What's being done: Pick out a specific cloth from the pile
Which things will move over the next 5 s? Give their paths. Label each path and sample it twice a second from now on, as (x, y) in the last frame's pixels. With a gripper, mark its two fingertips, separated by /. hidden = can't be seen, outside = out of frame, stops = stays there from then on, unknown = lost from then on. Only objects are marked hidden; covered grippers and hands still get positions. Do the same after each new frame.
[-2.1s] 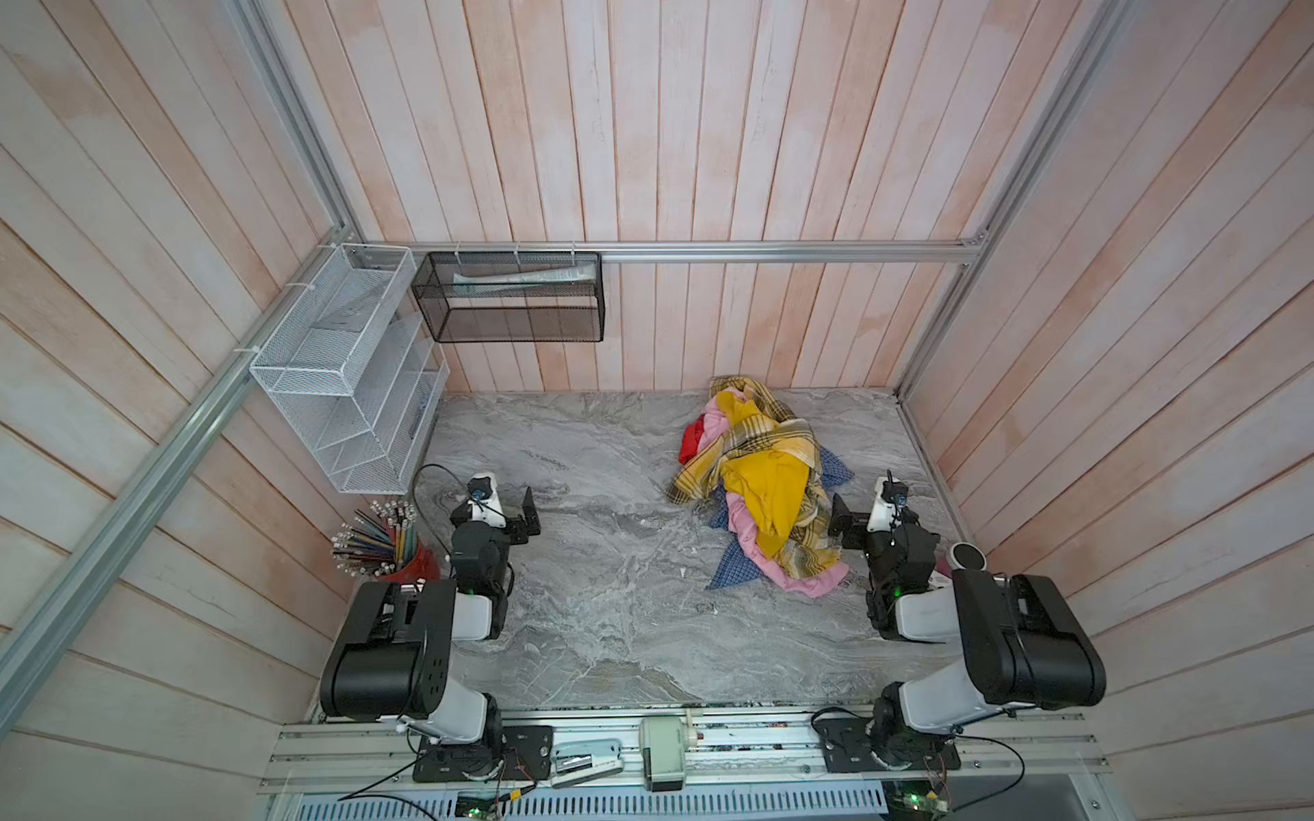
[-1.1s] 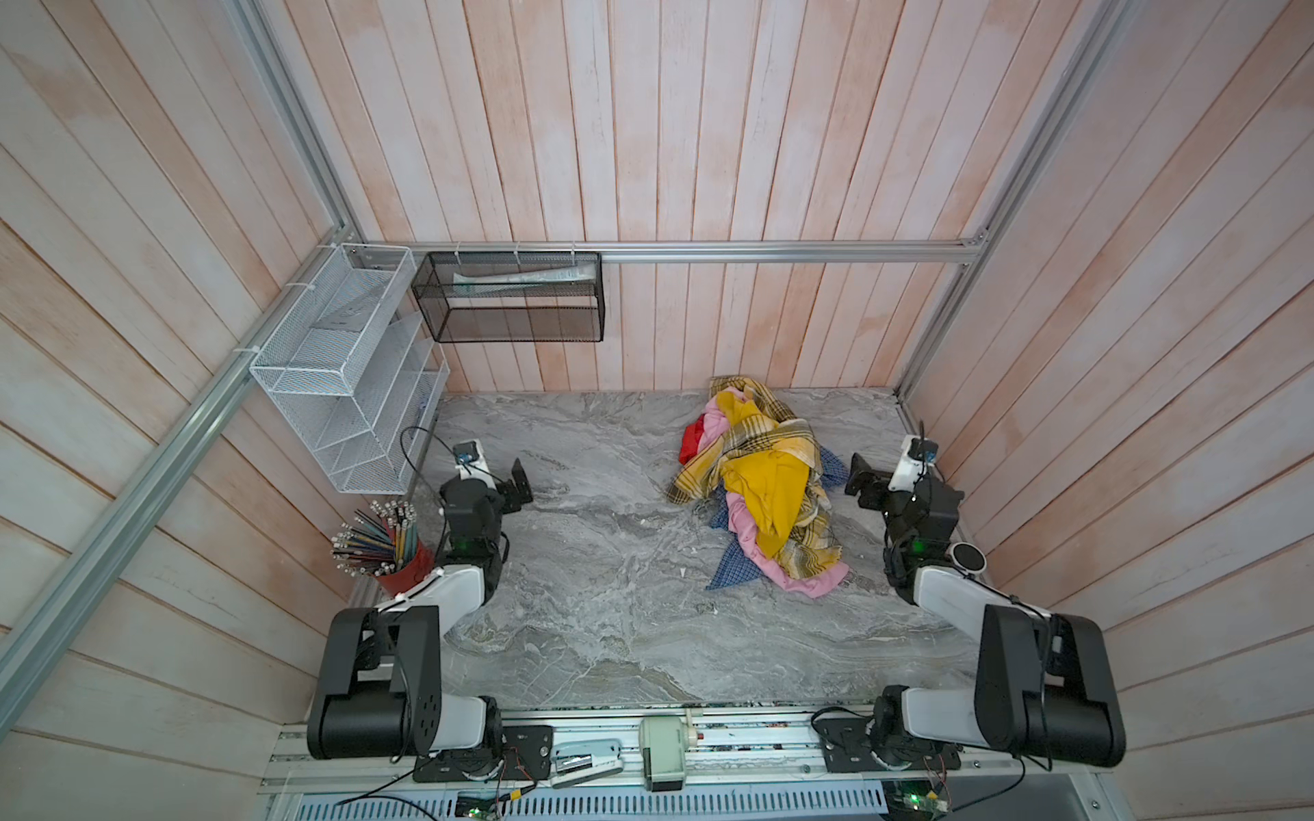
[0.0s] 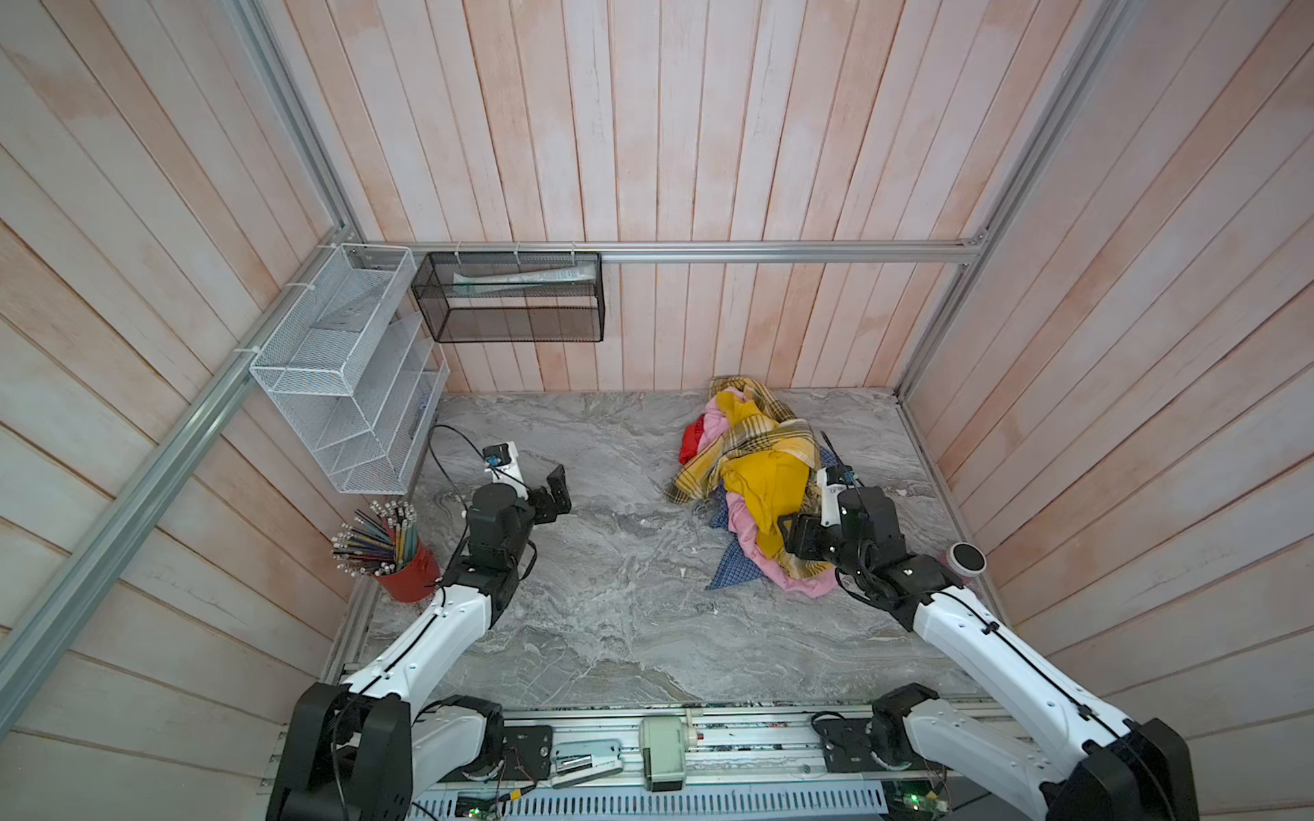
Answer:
blue checked shirt: (764, 515) (764, 515) (764, 515) (764, 515) (764, 515) (764, 514) (759, 507) (743, 497) (747, 499) stops
plain yellow cloth: (766, 480) (766, 480) (766, 480) (766, 480) (766, 480) (766, 478) (771, 467) (786, 445) stops
right gripper: (778, 521)/(807, 509) (723, 556)/(743, 538) (706, 589)/(729, 589) (706, 586)/(732, 603) (710, 577)/(732, 592) (720, 576)/(728, 582) (726, 548)/(733, 552) (747, 493)/(753, 489) (753, 498)/(767, 493) (723, 515)/(743, 530) (687, 526)/(712, 549)

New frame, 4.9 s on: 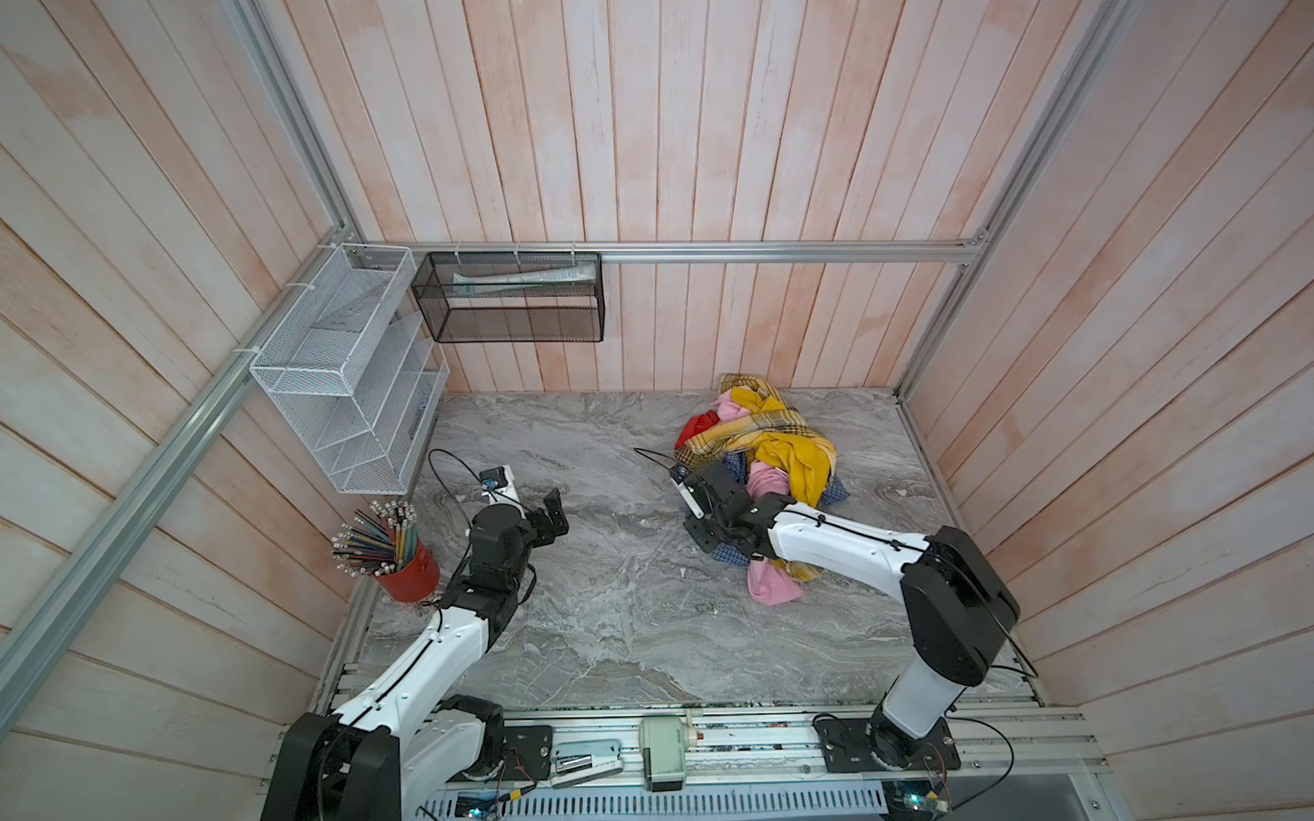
blue checked shirt: (747, 507) (747, 507) (747, 506) (744, 496) (738, 481) (740, 477) (742, 468) (743, 454) (753, 427) (696, 406) (665, 424)
plain yellow cloth: (792, 454) (792, 454) (792, 454) (798, 467) (807, 490) (809, 497) (808, 506) (807, 517) (805, 515) (803, 499) (801, 499)
pink cloth: (768, 523) (768, 523) (768, 523) (787, 529) (819, 538) (825, 543) stops
yellow plaid cloth: (766, 449) (766, 449) (766, 449) (795, 450) (842, 451) (856, 453) hidden hidden hidden (821, 452) (821, 452)
left gripper: (522, 491)/(558, 488) (522, 493)/(558, 491) (522, 495)/(558, 493) (522, 495)/(559, 493) (523, 495)/(560, 493) (525, 495)/(562, 493) (526, 495)/(563, 493) (528, 497)/(565, 495) (532, 497)/(569, 495) (536, 491)/(573, 484) (567, 473)/(598, 504)
right gripper: (688, 527)/(712, 550) (688, 522)/(710, 542) (699, 523)/(710, 532) (711, 503)/(719, 505) (726, 475)/(732, 471) (732, 469)/(738, 462) (748, 447)/(754, 440) (772, 413)/(778, 404) (774, 337)/(780, 331) (709, 292)/(715, 285) (670, 303)/(676, 297)

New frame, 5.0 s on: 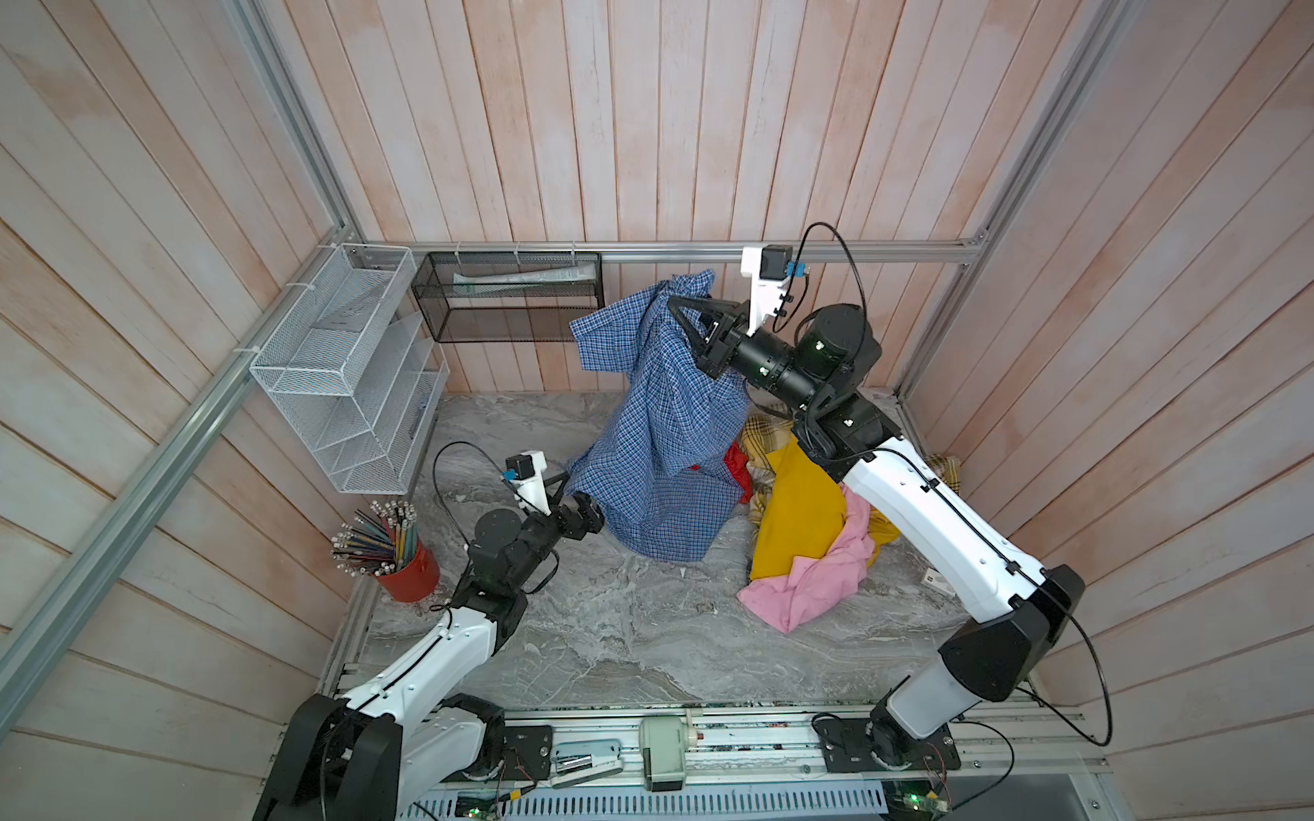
blue checked shirt: (663, 425) (678, 469) (679, 498) (677, 521) (677, 521) (678, 520) (684, 507) (641, 429) (565, 396) (529, 393) (522, 380)
left gripper: (569, 472)/(599, 505) (608, 460)/(638, 475) (627, 473)/(647, 486) (641, 494)/(651, 508) (620, 519)/(629, 529) (618, 534)/(624, 540) (614, 476)/(620, 482) (573, 306)/(581, 310) (516, 202)/(524, 204) (471, 169)/(479, 171) (452, 181)/(460, 183)
right gripper: (667, 304)/(673, 298) (678, 391)/(684, 385) (688, 448)/(695, 442) (694, 499)/(700, 493) (694, 501)/(701, 494) (696, 503)/(704, 492) (694, 499)/(708, 478) (733, 470)/(753, 460) (744, 471)/(766, 458) (744, 480)/(767, 468) (741, 488)/(764, 474)

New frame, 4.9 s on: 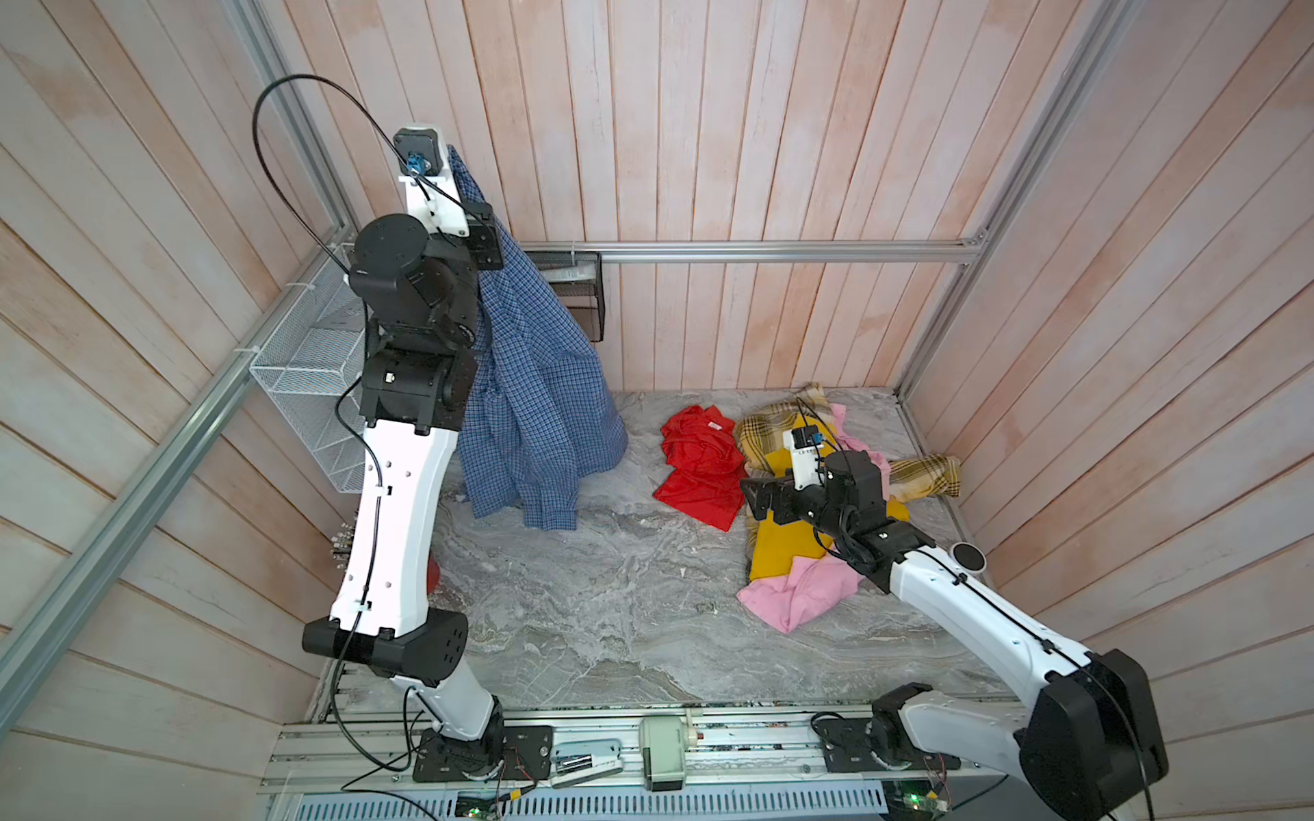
blue checked shirt: (526, 380) (507, 380) (534, 453) (531, 469) (526, 478) (526, 478) (526, 478) (526, 478) (526, 478) (526, 479) (537, 472)
left gripper: (456, 179)/(464, 181) (435, 191)/(446, 191) (504, 343)/(512, 343) (493, 409)/(501, 409) (482, 448)/(490, 448) (475, 466)/(483, 466) (465, 461)/(502, 461) (479, 464)/(526, 468) (518, 440)/(559, 446) (533, 456)/(564, 462) (523, 441)/(531, 443)
right gripper: (741, 488)/(764, 474) (741, 488)/(764, 474) (741, 489)/(764, 474) (740, 490)/(764, 476) (739, 494)/(764, 480) (739, 495)/(764, 480) (739, 496)/(764, 482) (746, 497)/(770, 482) (754, 495)/(779, 480) (764, 494)/(791, 480) (770, 493)/(797, 480)

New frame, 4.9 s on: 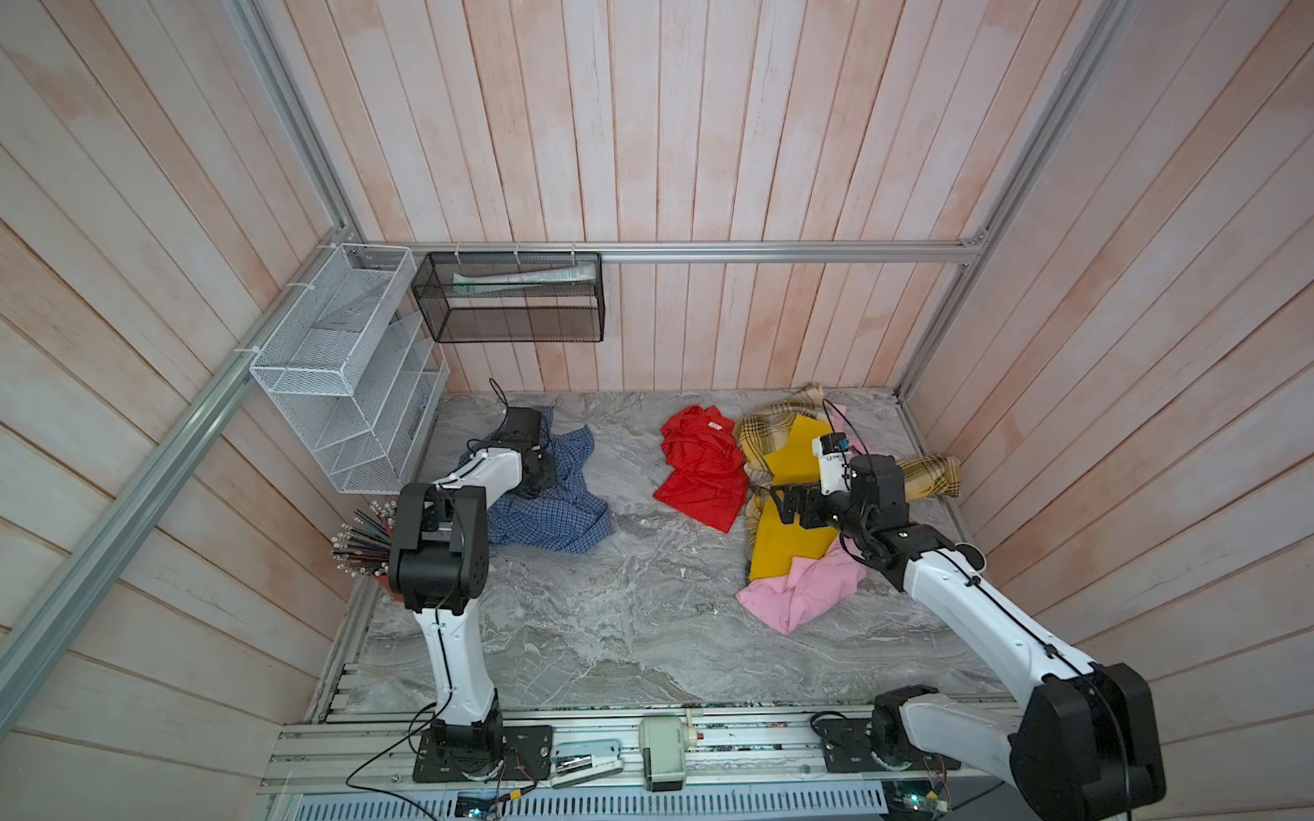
blue checked shirt: (534, 486) (548, 413) (553, 445) (572, 476) (578, 492) (557, 500) (529, 507) (515, 509) stops
left gripper: (528, 460)/(536, 462) (505, 365)/(513, 367) (513, 401)/(521, 403) (564, 450)/(572, 453) (608, 477)/(616, 482) (592, 482)/(601, 486) (558, 482)/(566, 486) (539, 473)/(577, 477) (522, 454)/(571, 457) (492, 484)/(547, 484) (473, 500)/(532, 497)
right gripper: (770, 493)/(797, 480) (772, 493)/(799, 480) (770, 494)/(797, 482) (768, 496)/(795, 482) (768, 497)/(795, 482) (772, 495)/(799, 482) (776, 492)/(805, 481) (787, 488)/(819, 480) (804, 475)/(846, 473) (821, 496)/(872, 495) (832, 499)/(888, 499)

